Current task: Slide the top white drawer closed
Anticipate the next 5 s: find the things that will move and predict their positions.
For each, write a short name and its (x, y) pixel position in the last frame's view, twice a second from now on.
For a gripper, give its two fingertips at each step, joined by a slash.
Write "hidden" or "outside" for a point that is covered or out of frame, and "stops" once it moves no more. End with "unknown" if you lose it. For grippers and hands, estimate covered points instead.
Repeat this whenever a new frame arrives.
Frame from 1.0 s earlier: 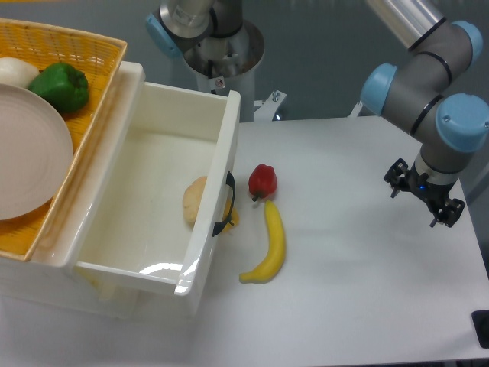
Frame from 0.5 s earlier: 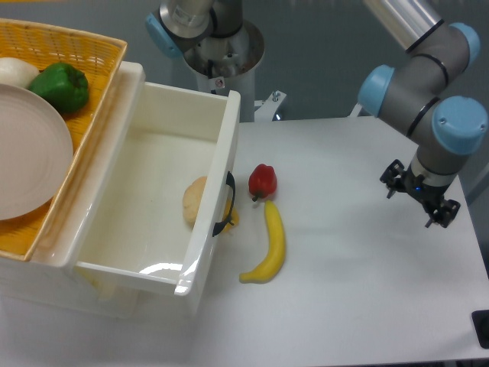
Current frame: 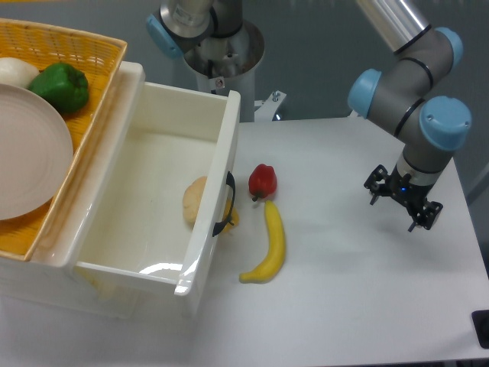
white drawer with black handle: (155, 191) (155, 191) (155, 191) (155, 191) (155, 191) (154, 191) (146, 189) (132, 186) (113, 183) (96, 179) (79, 174)
gripper: (409, 227)/(375, 203) (389, 220)/(355, 198) (337, 225)/(321, 219) (289, 234)/(288, 233) (256, 215)/(256, 215) (237, 199)/(237, 199) (231, 197)/(231, 197) (217, 194)/(217, 194) (201, 193)/(201, 193) (179, 192)/(179, 192) (166, 187)/(166, 187)

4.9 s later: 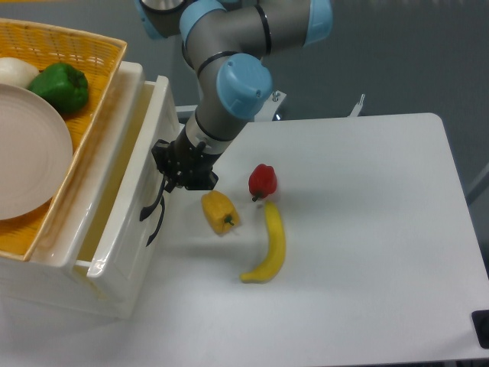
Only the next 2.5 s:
white drawer with black handle: (83, 175) (68, 172) (63, 171) stops
gripper: (168, 188)/(168, 188) (153, 185)/(153, 185) (148, 185)/(148, 185) (199, 198)/(170, 182) (284, 192)/(241, 175) (353, 186)/(310, 171)

